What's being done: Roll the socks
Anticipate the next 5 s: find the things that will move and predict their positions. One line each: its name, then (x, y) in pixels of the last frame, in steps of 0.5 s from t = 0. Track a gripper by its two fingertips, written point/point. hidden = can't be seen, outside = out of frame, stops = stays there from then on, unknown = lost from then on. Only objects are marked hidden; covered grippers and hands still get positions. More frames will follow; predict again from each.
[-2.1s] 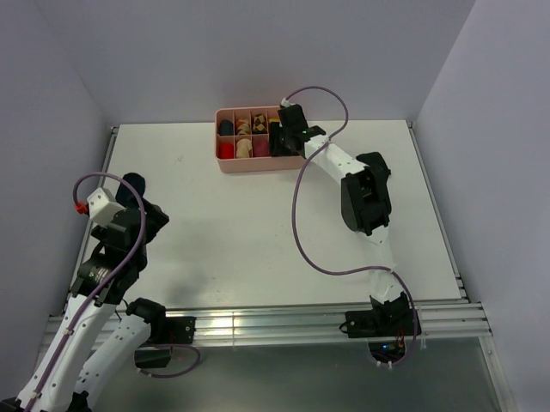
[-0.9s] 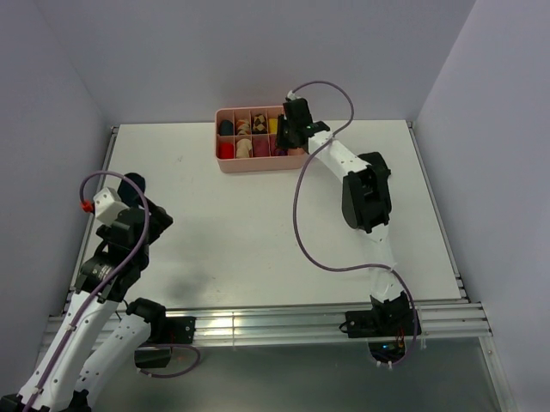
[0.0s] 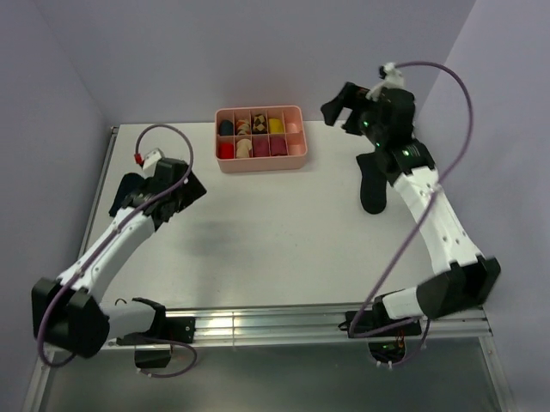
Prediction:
dark navy sock: (127, 196) (128, 196) (144, 200) (185, 208) (218, 215) (225, 215) (259, 217) (259, 217) (263, 214) stops
robot's left gripper: (175, 205)/(198, 189) (139, 194)/(156, 174) (131, 208)/(147, 190) (176, 214)/(192, 197) (212, 212)/(235, 203) (214, 227)/(231, 227) (261, 227)/(279, 225) (244, 217)/(259, 224) (253, 213)/(264, 218) (253, 212)/(268, 217) (280, 218)/(293, 230)
robot's right gripper: (322, 108)/(348, 115) (321, 162)/(345, 168) (316, 181)/(339, 185) (314, 189)/(336, 192) (313, 192)/(334, 194) (310, 199)/(330, 201) (310, 201)/(329, 203) (310, 201)/(330, 204) (311, 202)/(330, 205) (312, 203)/(332, 205) (317, 204)/(338, 206)

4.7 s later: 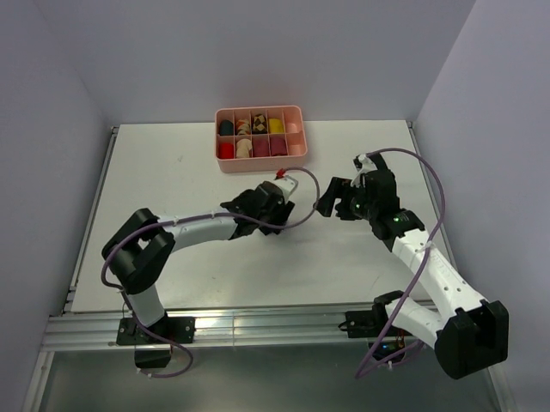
dark navy sock: (265, 212) (265, 212) (265, 212) (265, 212) (263, 213) (258, 217) (256, 220) stops
robot's left gripper: (267, 211)/(282, 221) (278, 217)/(290, 229) (273, 219)/(285, 230) (281, 230)/(281, 230) (278, 218)/(278, 218) (268, 228)/(268, 228) (263, 236)/(263, 236) (260, 241)/(260, 241) (258, 241)/(258, 241) (255, 239)/(256, 239) (240, 217)/(248, 222)
robot's right gripper: (314, 205)/(334, 207) (318, 204)/(339, 206) (319, 209)/(339, 211) (317, 214)/(337, 217) (302, 221)/(319, 220) (282, 231)/(296, 221) (269, 231)/(278, 219) (262, 240)/(269, 227) (259, 243)/(262, 235) (260, 238)/(260, 238) (267, 235)/(267, 235)

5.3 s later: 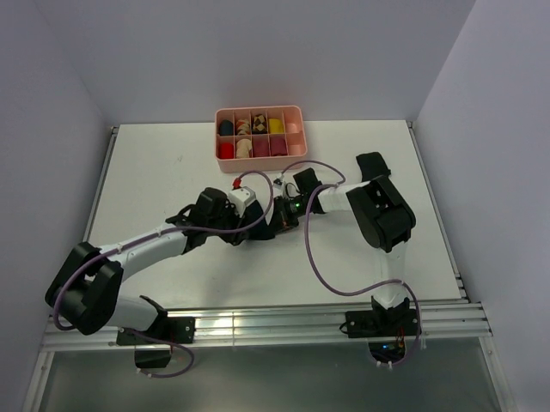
dark navy sock: (256, 221) (258, 221) (262, 219) (266, 219) (271, 218) (271, 216) (267, 217) (263, 220) (261, 223) stops
robot's left gripper: (240, 228)/(248, 234) (244, 226)/(252, 234) (249, 232)/(256, 241) (254, 230)/(261, 240) (262, 228)/(268, 236) (273, 229)/(273, 229) (266, 231)/(266, 231) (265, 235)/(265, 235) (260, 241)/(260, 241) (257, 244)/(257, 244) (255, 244)/(255, 244)
robot's right gripper: (266, 234)/(266, 234) (267, 235)/(267, 235) (270, 234)/(270, 234) (273, 235)/(273, 235) (280, 232)/(280, 232) (283, 232)/(283, 232) (289, 218)/(299, 215) (270, 235)/(281, 221) (263, 246)/(270, 232) (260, 246)/(266, 232) (258, 248)/(263, 234)

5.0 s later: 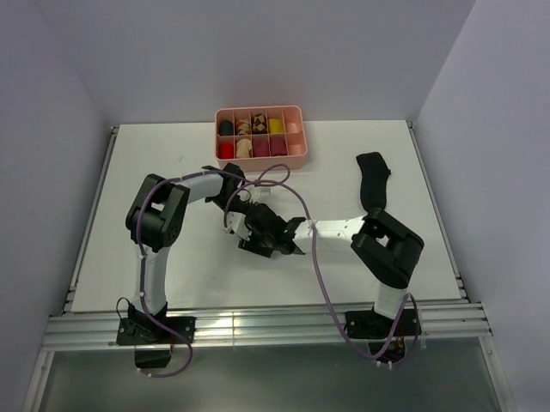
robot's left gripper: (255, 244)/(255, 244) (254, 244)/(254, 244) (239, 223)/(246, 225) (216, 202)/(225, 205) (246, 222)/(252, 230) (259, 233)/(262, 242) (262, 237)/(263, 245) (264, 241)/(264, 241) (262, 243)/(262, 243) (258, 240)/(258, 240) (256, 243)/(256, 243)
robot's right gripper: (258, 248)/(263, 234) (260, 241)/(260, 241) (263, 246)/(263, 246) (265, 243)/(265, 243) (266, 242)/(266, 242) (266, 243)/(266, 243) (267, 244)/(267, 244) (268, 243)/(268, 243) (274, 220)/(282, 215) (289, 215)/(301, 208) (262, 234)/(271, 221)

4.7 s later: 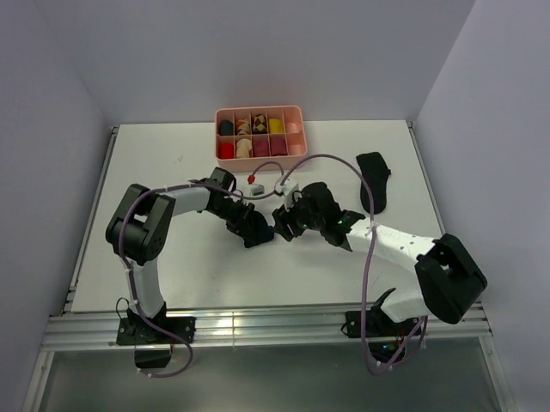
dark navy sock: (257, 230) (255, 232) (254, 233) (254, 233) (251, 237) (248, 243) (247, 242) (248, 242) (249, 242) (251, 240) (255, 234)
robot's left gripper: (257, 241)/(257, 241) (255, 243)/(255, 243) (253, 243)/(253, 243) (252, 242)/(252, 242) (239, 215)/(243, 217) (195, 198)/(202, 198) (231, 221)/(236, 226) (241, 250)/(244, 256) (245, 252)/(247, 258) (251, 252)/(251, 252) (252, 242)/(252, 242)
robot's right gripper: (274, 228)/(284, 217) (257, 241)/(263, 228) (258, 250)/(262, 238) (257, 243)/(257, 243) (256, 251)/(256, 251) (255, 254)/(255, 254) (254, 254)/(254, 254) (255, 253)/(255, 253) (255, 253)/(255, 253) (259, 249)/(261, 248) (280, 215)/(289, 211)

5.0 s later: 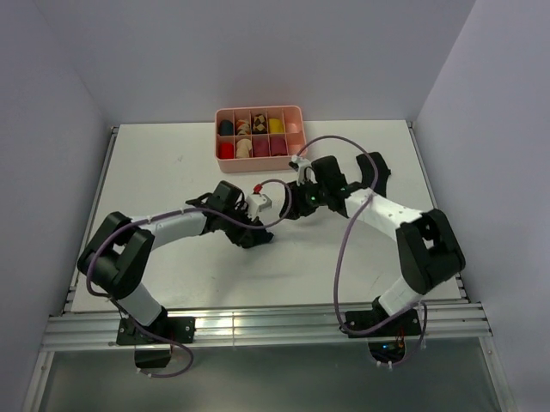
dark navy sock: (255, 234) (249, 232) (246, 234) (246, 234) (246, 234) (245, 238) (245, 242) (245, 241) (246, 242) stops
robot's left gripper: (252, 242)/(252, 242) (247, 242)/(247, 242) (243, 243)/(243, 243) (241, 241)/(241, 241) (241, 242)/(242, 242) (222, 216)/(227, 217) (193, 205)/(200, 207) (231, 235)/(235, 241) (241, 248)/(244, 254) (241, 247)/(243, 252) (247, 249)/(247, 249)
robot's right gripper: (280, 216)/(288, 212) (272, 226)/(281, 216) (249, 238)/(255, 224) (251, 250)/(256, 237) (250, 243)/(250, 240) (252, 250)/(253, 248) (251, 251)/(252, 249) (251, 252)/(252, 250) (252, 253)/(253, 252) (252, 253)/(253, 252) (256, 249)/(261, 245)

